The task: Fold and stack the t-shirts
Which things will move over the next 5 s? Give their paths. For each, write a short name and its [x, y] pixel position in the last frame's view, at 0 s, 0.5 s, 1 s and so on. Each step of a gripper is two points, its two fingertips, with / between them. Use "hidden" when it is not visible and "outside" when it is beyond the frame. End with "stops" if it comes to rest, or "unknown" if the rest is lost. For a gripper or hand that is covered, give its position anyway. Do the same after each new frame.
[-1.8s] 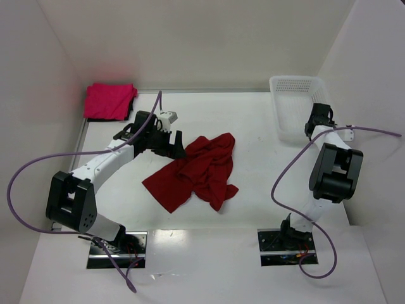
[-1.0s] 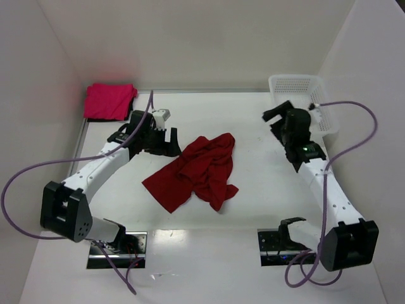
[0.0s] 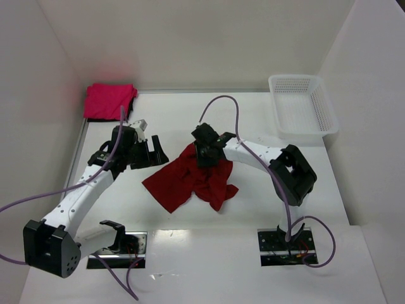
dark red t-shirt: [196, 172] [196, 165] [197, 159] [202, 153] [191, 121] [197, 117] [234, 132] [254, 140] [251, 144] stops
robot's left gripper: [150, 163]/[168, 159] [163, 164]/[179, 163] [179, 161]/[195, 166] [182, 168]/[186, 168] [174, 127]/[174, 127] [146, 103]/[146, 103] [148, 124]/[150, 124] [148, 129]/[166, 134] [190, 166]/[203, 172] [206, 177]/[218, 184] [206, 171]/[217, 176]
robot's right gripper: [198, 166]/[203, 165] [191, 114]/[191, 114] [212, 96]/[212, 96] [228, 90]/[228, 90] [237, 86]/[237, 86] [258, 64]/[258, 64] [275, 62]/[275, 62] [273, 69]/[273, 69] [265, 84]/[265, 84] stops

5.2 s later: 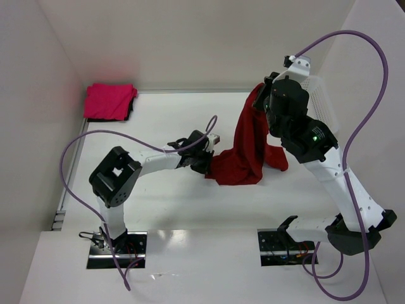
dark red t-shirt: [250, 144] [220, 130] [205, 122] [201, 129] [194, 108] [186, 100] [153, 109] [163, 132] [193, 151] [196, 157] [196, 159]
robot's left gripper: [210, 172]/[210, 172] [168, 103]/[168, 103] [111, 100]/[111, 100] [126, 96]/[126, 96] [114, 68]/[114, 68] [104, 58]/[104, 58] [73, 50]/[73, 50] [111, 16]/[111, 16] [192, 73]/[192, 73] [208, 77]/[215, 78] [169, 83]/[189, 85]
robot's right gripper: [261, 86]/[261, 86] [265, 79]/[265, 79] [278, 63]/[278, 63] [272, 53]/[272, 53] [284, 53]/[284, 53] [290, 48]/[290, 48] [269, 57]/[269, 57] [236, 145]/[236, 145] [233, 170]/[233, 170] [235, 173]/[252, 171] [223, 136]/[245, 135]

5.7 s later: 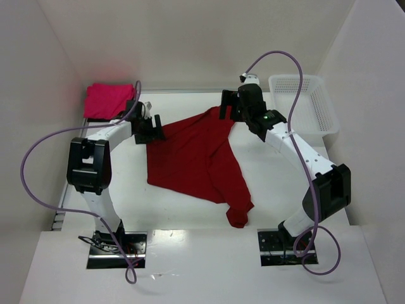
dark red t-shirt: [197, 161] [197, 161] [197, 161] [197, 161] [195, 159] [192, 156] [185, 154] [185, 154] [185, 154] [183, 150] [177, 133]
robot's left gripper: [150, 142]/[165, 139] [153, 144]/[164, 141] [153, 142]/[161, 140] [156, 142]/[156, 142] [153, 125]/[153, 125] [146, 115]/[146, 115] [133, 103]/[133, 103] [132, 106]/[132, 106] [133, 106]/[133, 106] [135, 106]/[135, 106] [128, 103]/[128, 103]
robot's right gripper: [221, 111]/[242, 112] [221, 111]/[242, 112] [222, 110]/[243, 112] [222, 110]/[243, 112] [234, 107]/[252, 112] [233, 102]/[250, 108] [231, 102]/[246, 107] [224, 98]/[237, 102] [220, 102]/[230, 105] [223, 105]/[224, 105] [224, 96]/[224, 96]

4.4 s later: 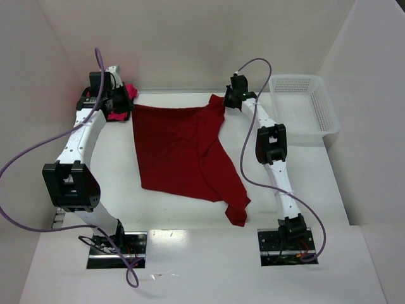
dark red t-shirt: [185, 154] [179, 137] [203, 90] [200, 91] [198, 118] [189, 164] [190, 161] [192, 157] stops
robot's left gripper: [135, 106]/[135, 106] [125, 99]/[125, 99] [106, 71]/[106, 71] [95, 67]/[95, 67] [84, 76]/[84, 76] [112, 106]/[112, 106] [127, 117]/[127, 117] stops
robot's right gripper: [223, 105]/[223, 105] [226, 90]/[226, 90] [260, 15]/[260, 15] [275, 38]/[275, 38] [301, 48]/[301, 48] [250, 102]/[250, 102] [235, 115]/[235, 115] [228, 88]/[231, 89] [223, 98]/[240, 100] [232, 108]/[246, 111] [233, 105]/[241, 107]

